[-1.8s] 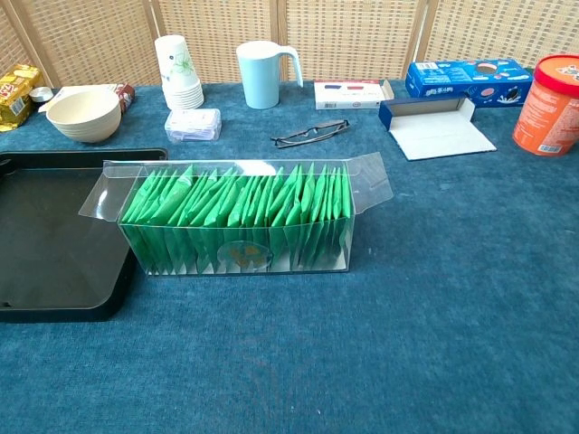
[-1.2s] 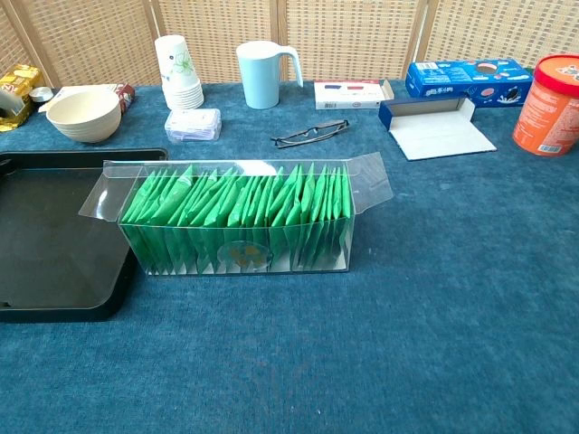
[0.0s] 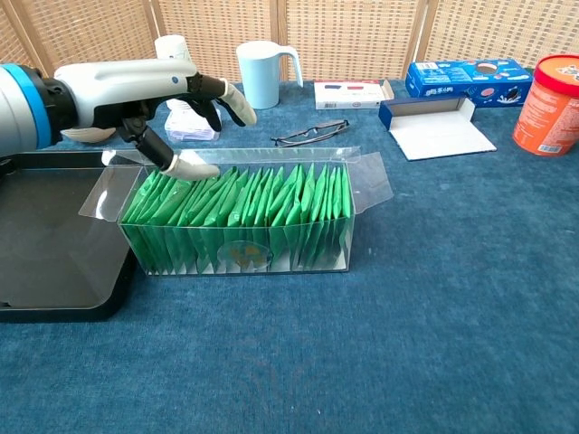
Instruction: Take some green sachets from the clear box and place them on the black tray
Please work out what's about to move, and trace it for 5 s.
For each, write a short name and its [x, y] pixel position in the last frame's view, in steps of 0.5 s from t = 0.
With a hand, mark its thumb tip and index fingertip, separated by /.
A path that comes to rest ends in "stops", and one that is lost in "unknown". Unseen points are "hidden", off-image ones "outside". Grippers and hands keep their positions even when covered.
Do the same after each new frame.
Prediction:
clear plastic box: [237, 217] [237, 212] [237, 208] [237, 205] [240, 205] [249, 206] [250, 194] [244, 179] stops
green sachet: [181, 217] [181, 217] [181, 217] [181, 216] [184, 217] [193, 222] [202, 217] [212, 202] stops
green sachet: [213, 218] [213, 218] [213, 218] [213, 217] [216, 217] [223, 221] [231, 212] [234, 194] stops
green sachet: [200, 218] [200, 218] [200, 218] [200, 217] [203, 218] [212, 222] [219, 214] [224, 198] stops
five-fingered robot hand: [218, 172]/[253, 122] [229, 142]/[251, 104] [242, 117]/[254, 97] [250, 101]/[247, 106] [258, 96]/[239, 119] [267, 85]/[243, 121] [254, 73]/[246, 112] [237, 55]/[240, 86] [216, 67]/[216, 74] [178, 107]/[190, 70] [162, 102]/[189, 54]

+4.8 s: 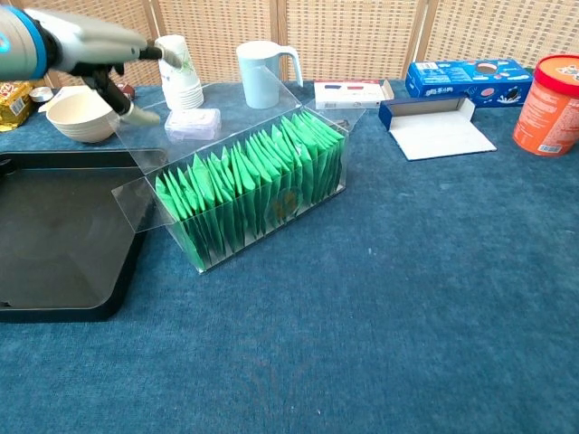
green sachet: [212, 202] [212, 202] [212, 202] [212, 202] [211, 203] [210, 203] [209, 203] [207, 191] [226, 137] [245, 173] [246, 175]
green sachet: [234, 194] [234, 194] [234, 194] [234, 194] [233, 195] [230, 193] [226, 185] [228, 173] [257, 99] [188, 21] [66, 42]
green sachet: [224, 198] [224, 198] [224, 198] [224, 198] [223, 199] [221, 198] [218, 196] [218, 178] [233, 121] [207, 12] [60, 42]
five-fingered robot hand: [159, 119]/[180, 66] [164, 81]/[200, 41] [184, 149]/[225, 117] [198, 192]/[239, 166] [201, 191]/[222, 173] [202, 194]/[211, 175] [201, 190]/[201, 175] [210, 165]/[206, 154] [222, 94]/[219, 84] outside outside

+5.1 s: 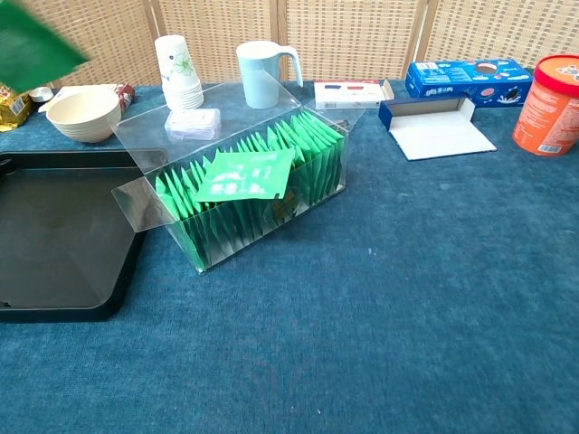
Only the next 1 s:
green sachet: [33, 50] [22, 213] [38, 237]
green sachet: [18, 52] [11, 215] [13, 222]

